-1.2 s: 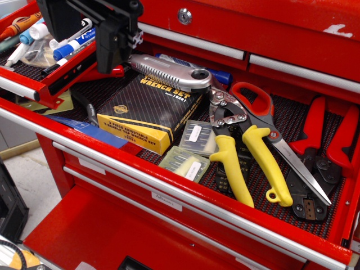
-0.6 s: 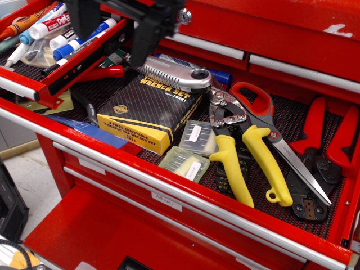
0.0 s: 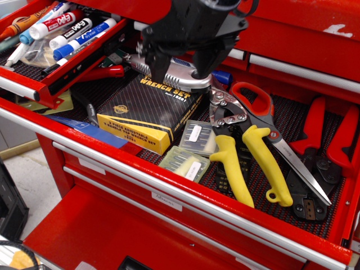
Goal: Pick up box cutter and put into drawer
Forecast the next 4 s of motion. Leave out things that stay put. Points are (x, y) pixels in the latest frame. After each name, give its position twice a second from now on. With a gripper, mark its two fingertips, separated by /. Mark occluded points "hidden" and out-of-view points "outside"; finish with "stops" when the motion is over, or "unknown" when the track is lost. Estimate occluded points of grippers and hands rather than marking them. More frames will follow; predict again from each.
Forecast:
silver box cutter: (170, 73) (170, 73) (170, 73) (170, 73) (170, 73) (171, 83) (147, 59) (110, 28) (74, 17)
black robot gripper: (157, 82)/(202, 78) (167, 78)/(202, 64) (166, 81)/(198, 66) (164, 84)/(195, 67) (163, 89)/(193, 70) (163, 99)/(190, 82) (134, 71)/(163, 58) (93, 37)/(126, 29) (55, 26)/(94, 24)

